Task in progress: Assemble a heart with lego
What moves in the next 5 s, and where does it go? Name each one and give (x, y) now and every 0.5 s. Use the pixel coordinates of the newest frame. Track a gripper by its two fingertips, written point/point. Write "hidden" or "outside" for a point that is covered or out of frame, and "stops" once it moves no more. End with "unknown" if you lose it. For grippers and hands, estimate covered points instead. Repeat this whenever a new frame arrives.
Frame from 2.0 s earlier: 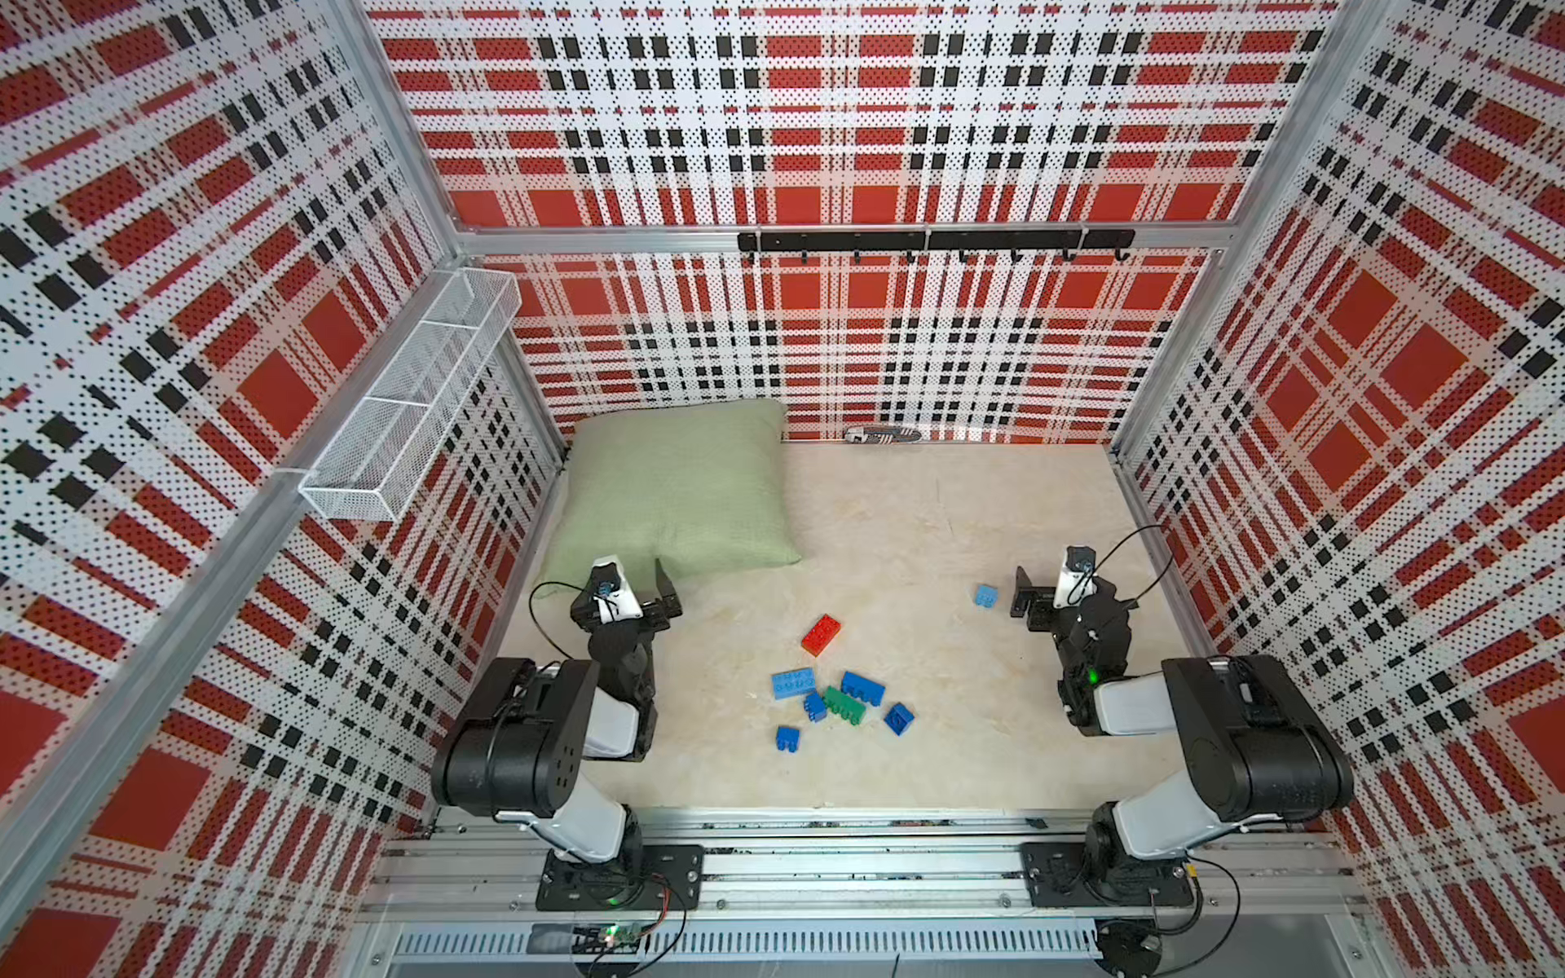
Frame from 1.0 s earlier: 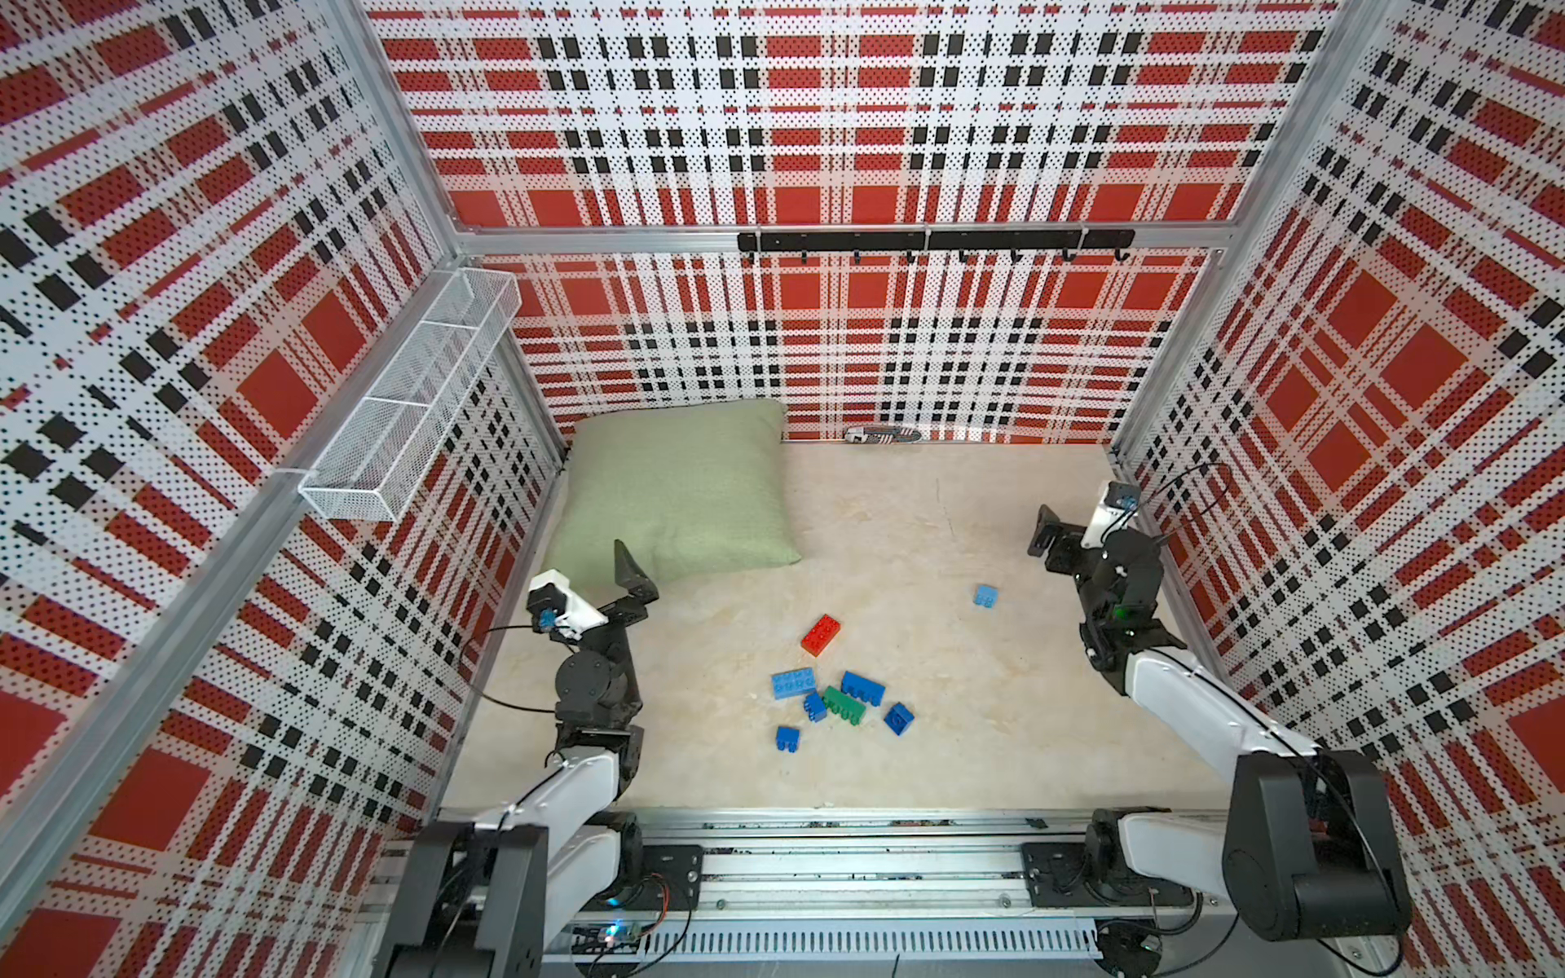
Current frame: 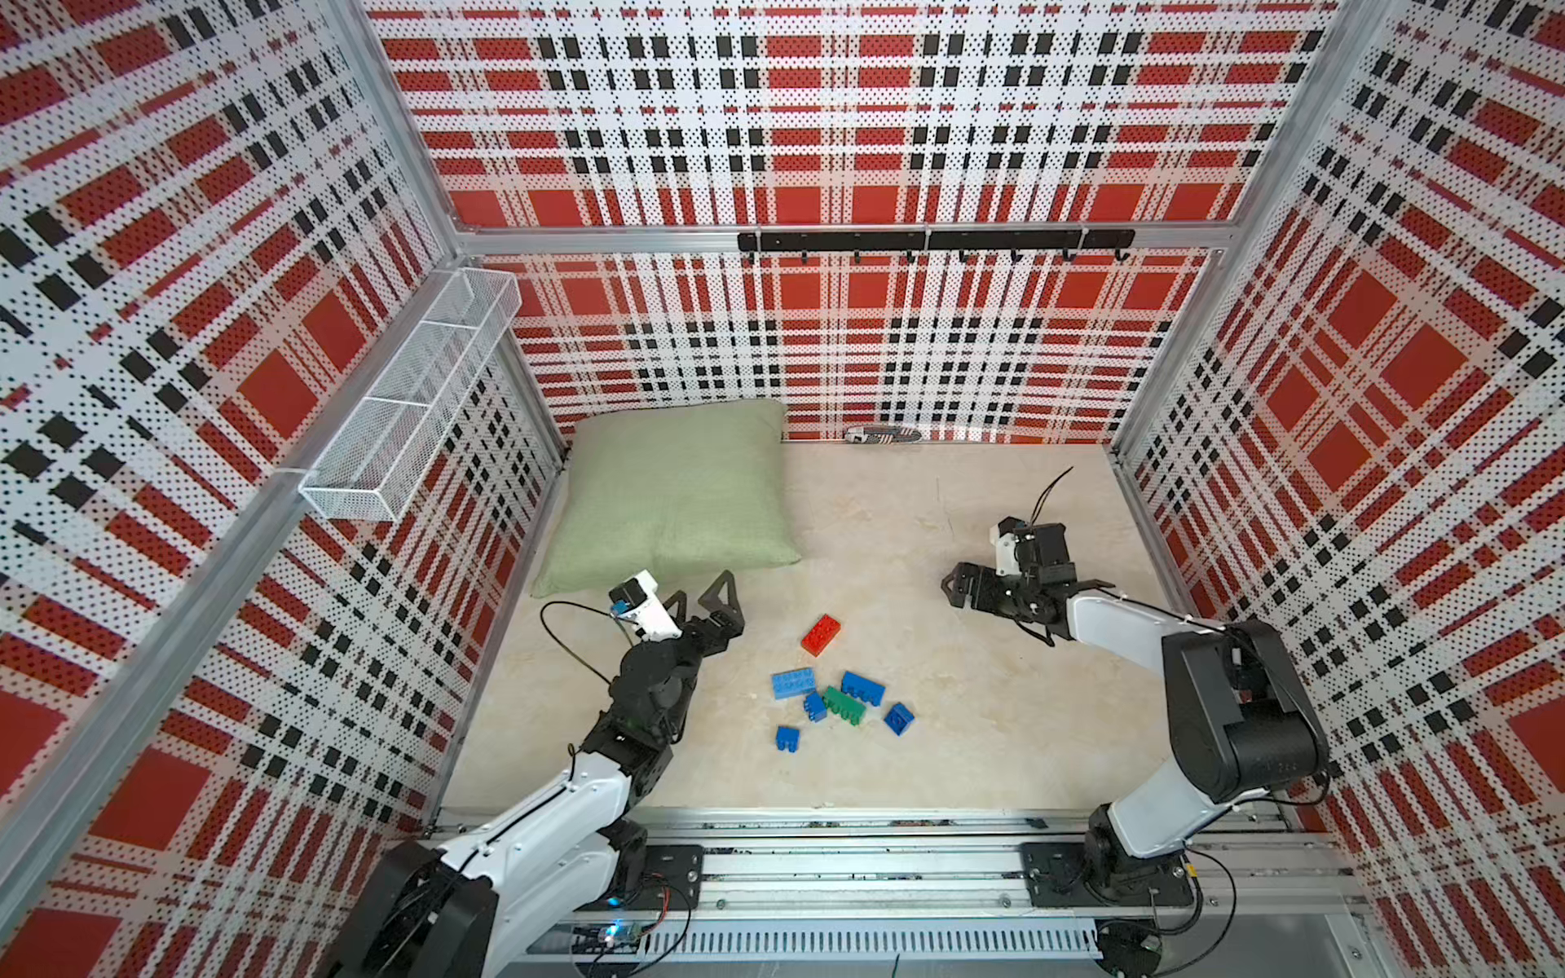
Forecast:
robot's left gripper: (683, 593)/(729, 575) (696, 589)/(746, 573) (721, 588)/(771, 576) (716, 590)/(768, 576) (715, 588)/(768, 575) (720, 587)/(771, 574) (739, 591)/(791, 581) (739, 590)/(792, 580) (784, 590)/(835, 604) (809, 619)/(844, 642) (804, 633)/(829, 648)
robot's right gripper: (944, 583)/(992, 595) (907, 576)/(958, 578) (926, 591)/(962, 579) (930, 584)/(953, 575) (933, 586)/(946, 581) (900, 590)/(912, 591) (873, 596)/(883, 601) (876, 598)/(895, 606) (889, 586)/(928, 590) (916, 608)/(963, 613) (915, 611)/(962, 616)

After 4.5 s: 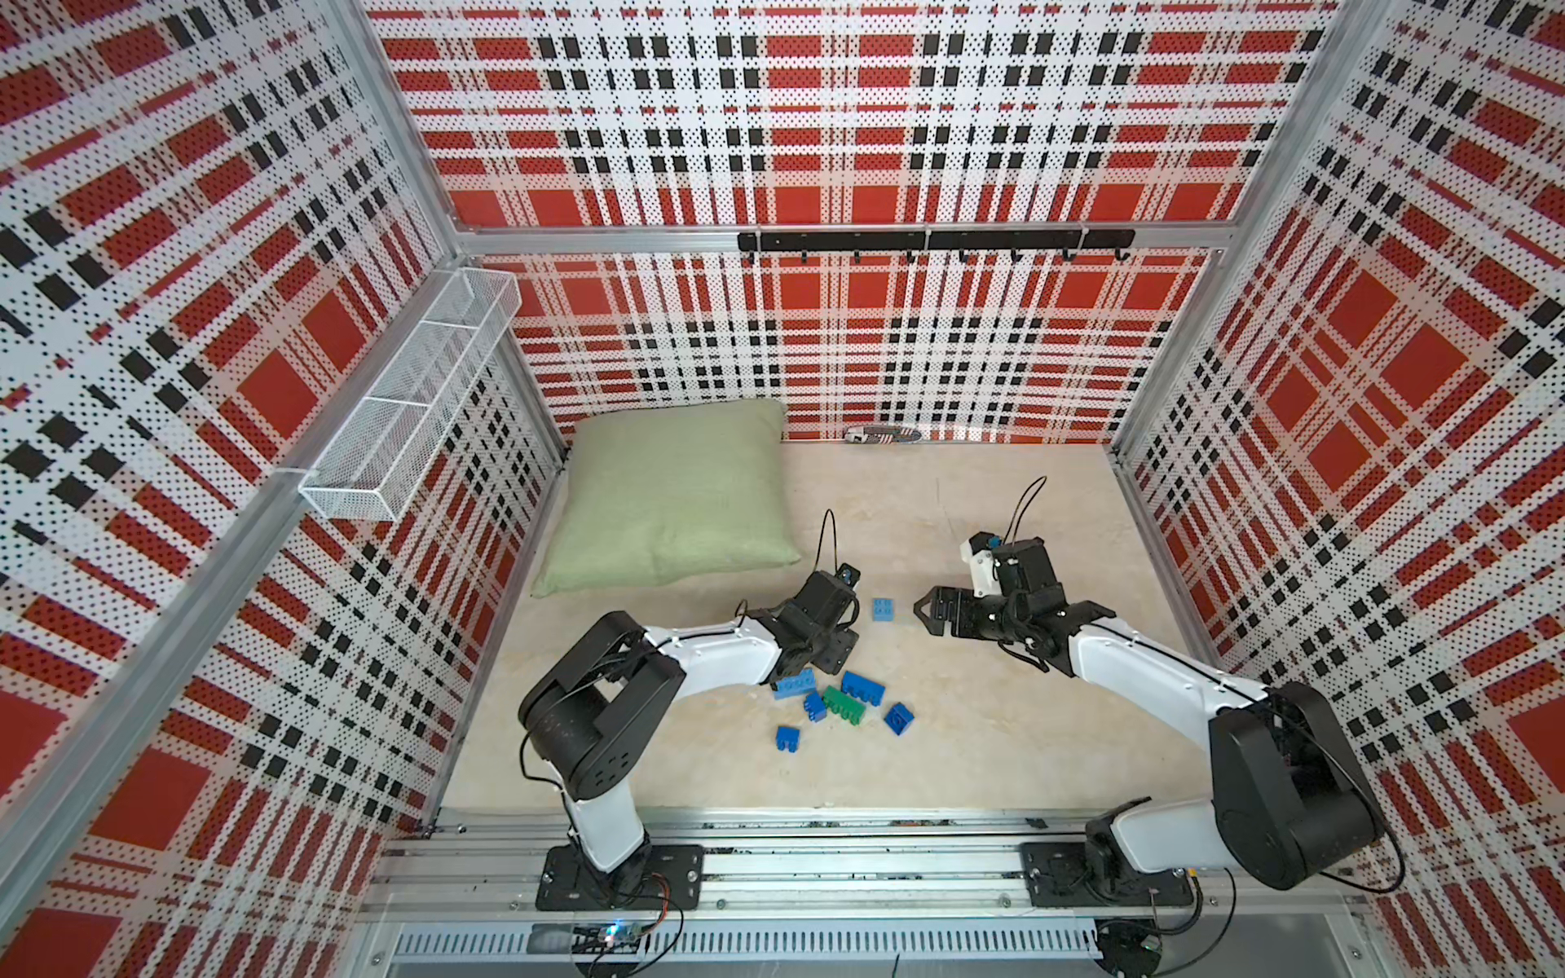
red brick: hidden hidden (826, 631) (871, 608) (908, 588) (912, 582) (910, 584) (885, 594) (885, 572) stops
robot's left gripper: (809, 619)/(844, 642) (804, 633)/(829, 648) (813, 634)/(829, 645) (875, 584)/(887, 602) (894, 585)/(904, 605) (899, 573)/(908, 594) (875, 554)/(899, 592) (822, 584)/(852, 585) (864, 584)/(871, 575) (872, 570)/(880, 562) (874, 563)/(878, 559)
robot's right gripper: (916, 608)/(963, 613) (915, 611)/(962, 616) (913, 609)/(958, 615) (916, 596)/(939, 611) (909, 565)/(918, 578) (906, 568)/(910, 575) (906, 573)/(909, 579) (885, 580)/(888, 586) (883, 562)/(885, 569) (885, 554)/(886, 560) (886, 550)/(886, 560)

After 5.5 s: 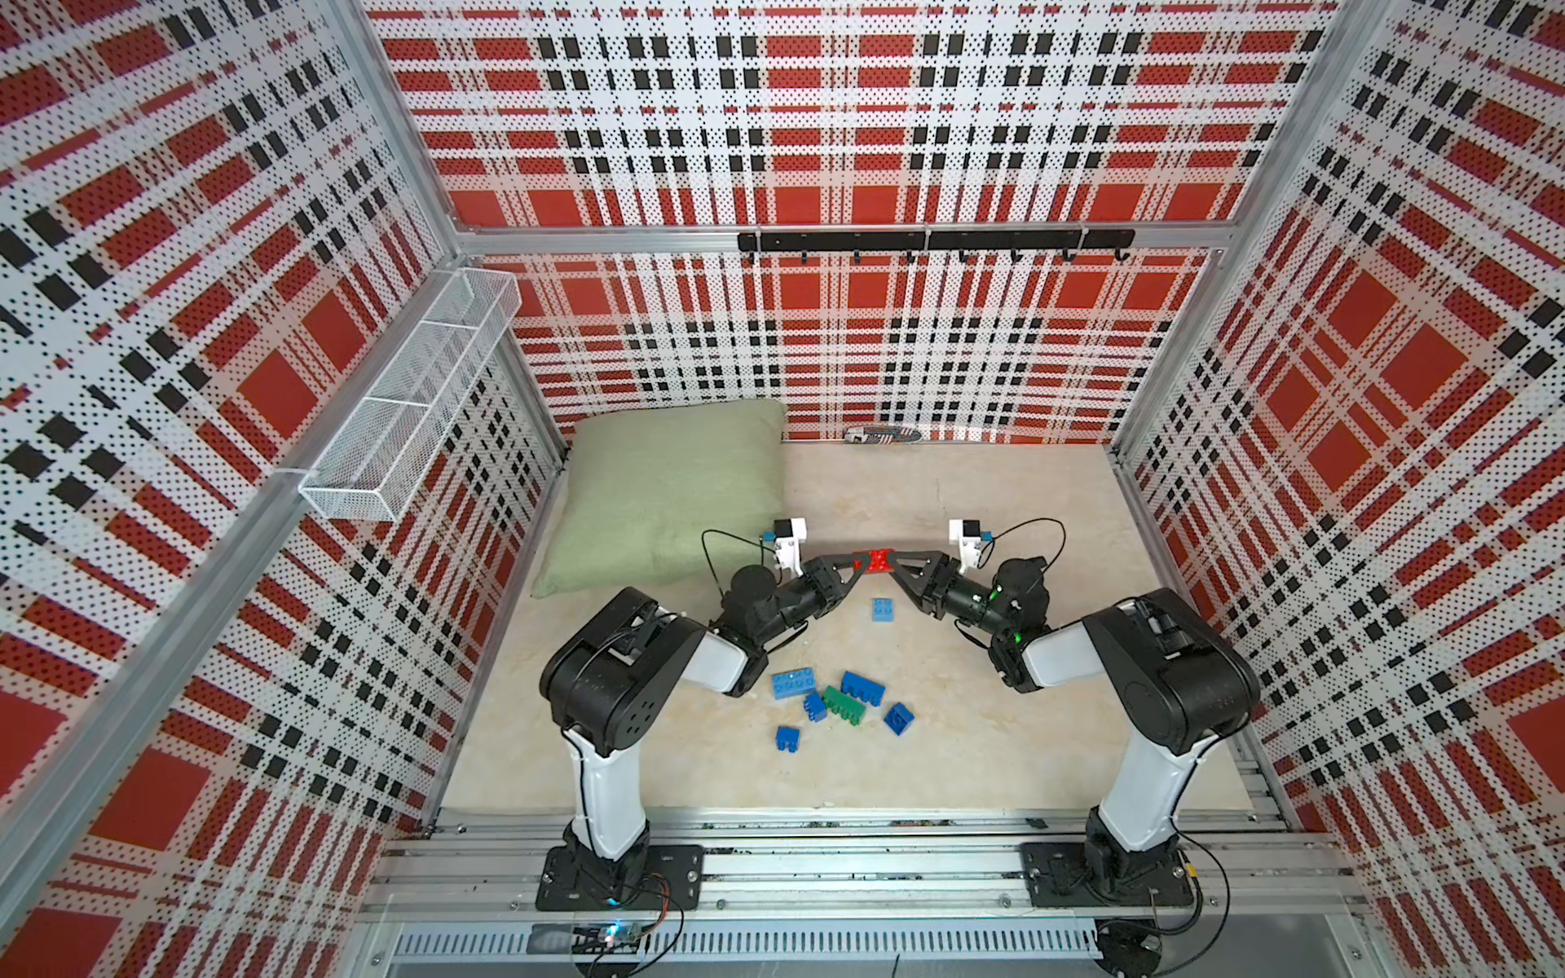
red brick: (878, 562) (880, 570) (882, 586) (880, 595) (880, 598) stops
robot's left gripper: (865, 564)/(869, 559) (872, 574)/(876, 568) (866, 591)/(877, 580) (861, 589)/(874, 580) (860, 591)/(873, 583) (858, 594)/(872, 587) (860, 595)/(874, 589) (862, 595)/(878, 590) (862, 596)/(879, 592) (858, 597)/(876, 592) (856, 573)/(878, 570)
robot's right gripper: (889, 556)/(891, 569) (893, 566)/(896, 574) (897, 582)/(900, 590) (897, 590)/(901, 597) (896, 594)/(900, 602) (894, 598)/(898, 606) (894, 602)/(898, 611) (897, 601)/(901, 610) stops

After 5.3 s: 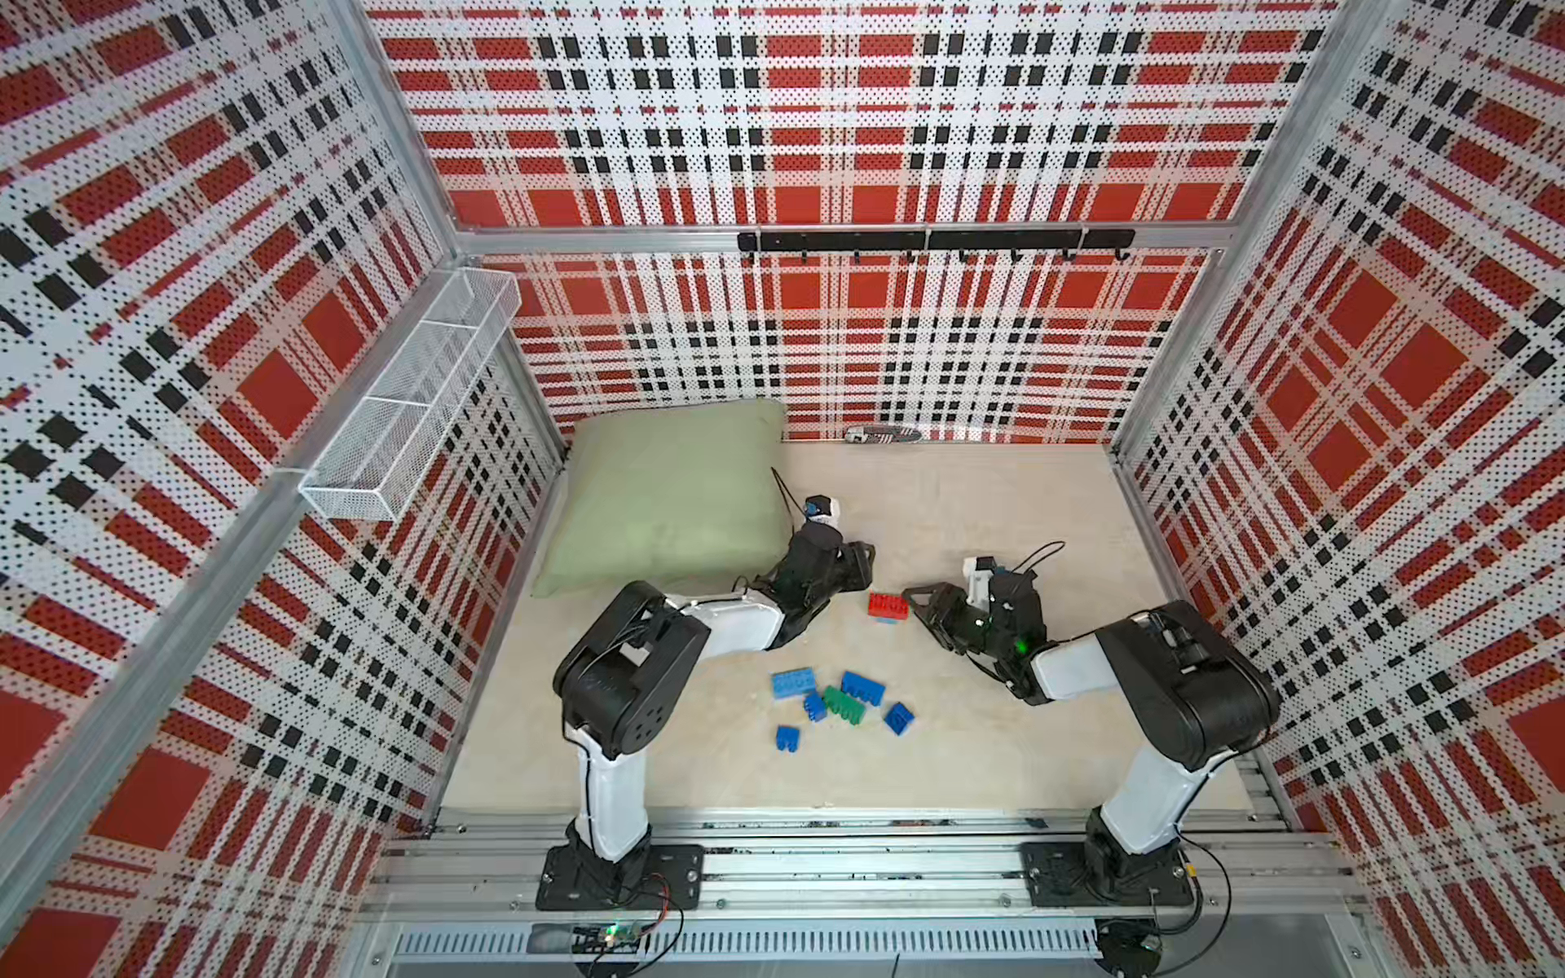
long blue brick: (863, 687) (863, 687) (862, 685) (860, 681) (854, 670) (866, 637) (883, 614) (882, 616) (878, 607) (869, 599) (866, 593)
robot's left gripper: (851, 552)/(874, 550) (821, 597)/(851, 598) (798, 616)/(828, 614) (788, 616)/(818, 613) (782, 612)/(812, 609) (796, 595)/(826, 598) (849, 597)/(871, 610) (883, 609)/(893, 619) (880, 604)/(888, 611) (866, 589)/(873, 585) (853, 591)/(858, 584)
robot's right gripper: (905, 592)/(917, 610) (886, 639)/(917, 640) (876, 705)/(905, 687) (869, 701)/(895, 681) (863, 691)/(875, 680) (882, 638)/(891, 633) (894, 631)/(899, 631) (895, 634)/(899, 634) (894, 629)/(901, 629) (900, 584)/(918, 591) (902, 598)/(923, 608)

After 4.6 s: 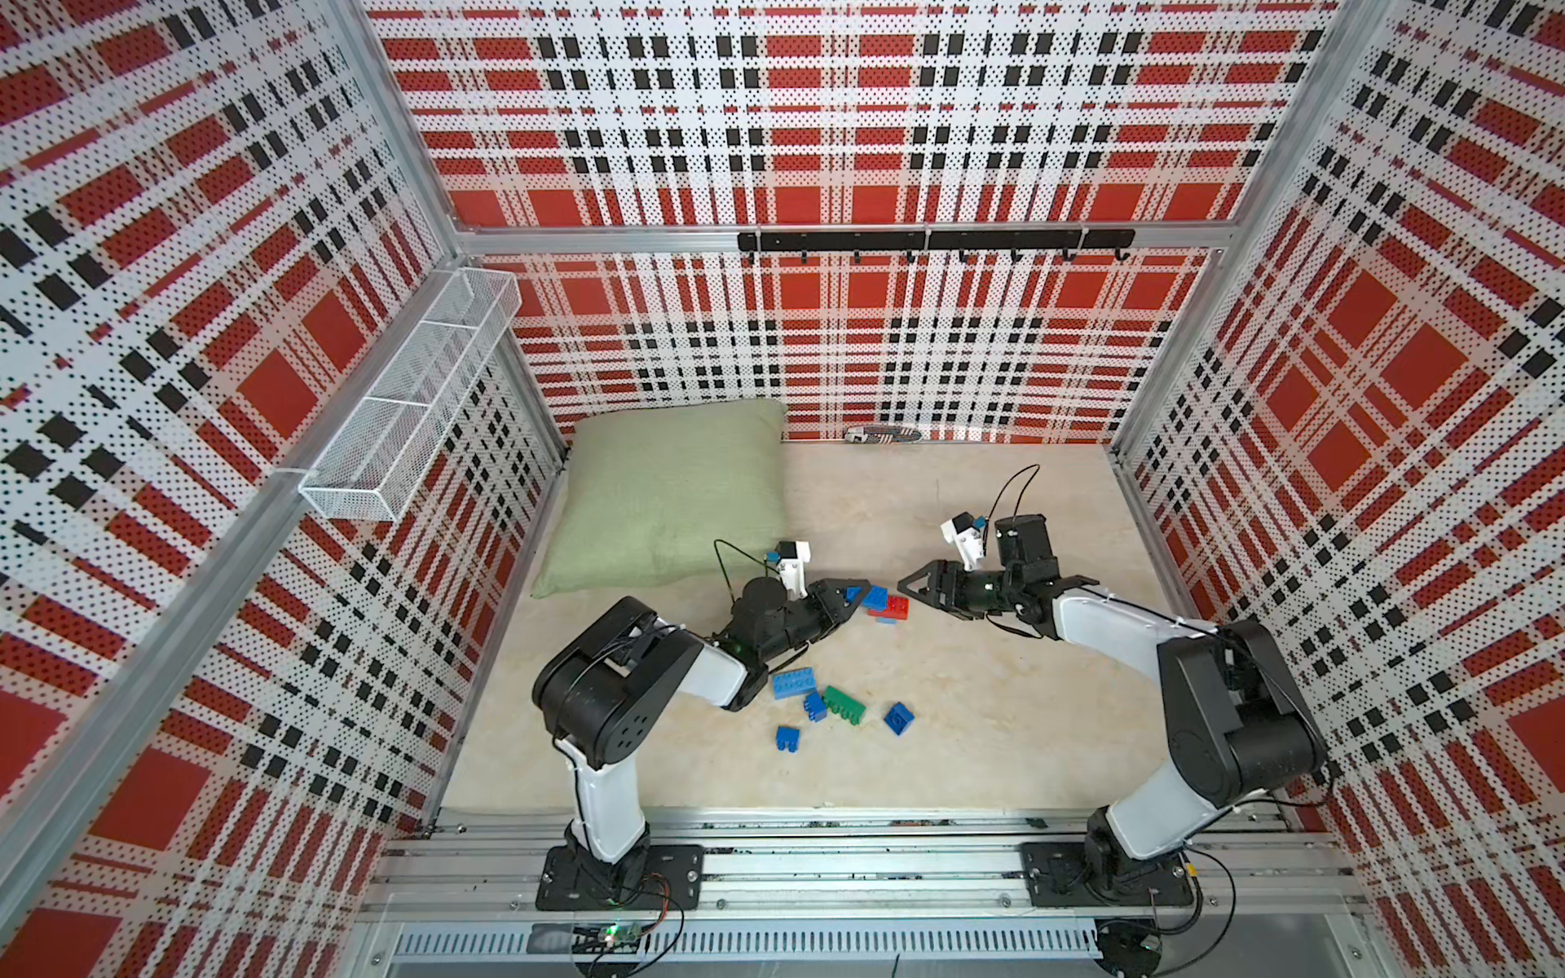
long blue brick: (866, 597) (866, 592) (868, 586) (882, 572) (891, 570) (893, 570) (900, 566) (899, 570) (895, 572) (863, 568) (863, 582)
robot's left gripper: (861, 591)/(868, 585) (857, 587)/(863, 581) (863, 581)/(868, 574) (881, 567)/(884, 560) (890, 566)/(893, 559) (890, 567)/(893, 559) (876, 564)/(883, 553) (888, 563)/(894, 557) (885, 564)/(890, 559) (846, 558)/(851, 551) (851, 582)/(856, 573)
robot's right gripper: (899, 586)/(920, 595) (903, 600)/(922, 609) (901, 593)/(920, 598) (885, 607)/(905, 577) (889, 587)/(907, 550) (892, 581)/(900, 559) (901, 578)/(908, 558) (900, 583)/(906, 563) (898, 588)/(908, 555) (903, 559)/(934, 540) (902, 567)/(932, 590)

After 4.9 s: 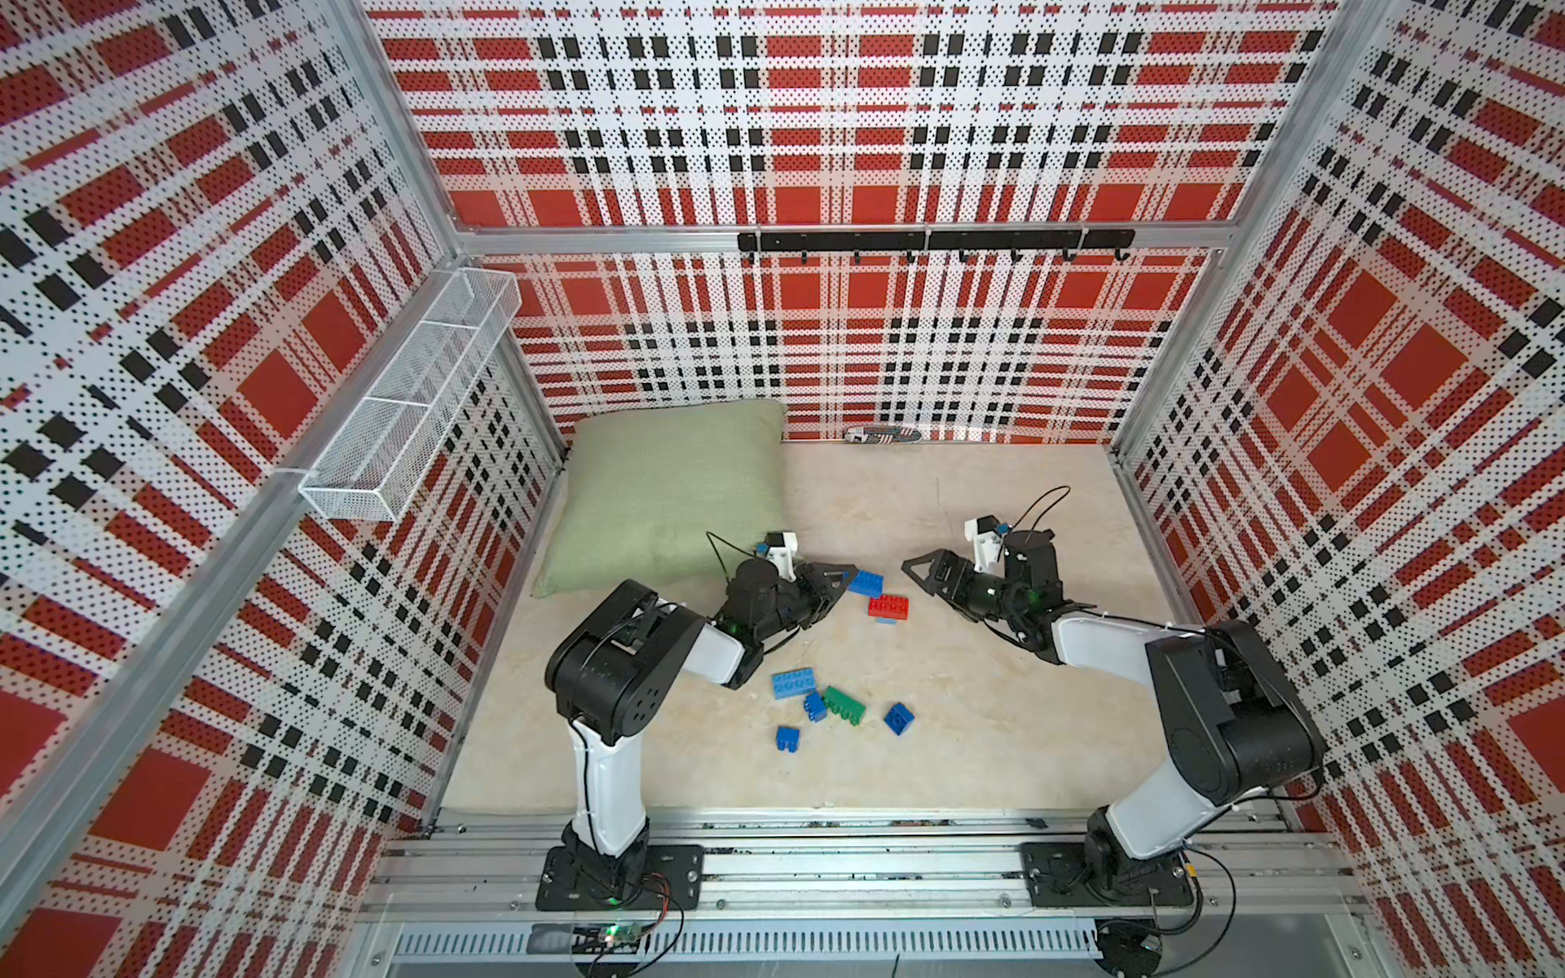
robot's right gripper: (903, 566)/(933, 587) (890, 579)/(918, 602) (889, 576)/(914, 597) (887, 587)/(911, 607) (888, 592)/(912, 611) (889, 595)/(913, 613) (891, 596)/(914, 613) (891, 593)/(914, 610) stops

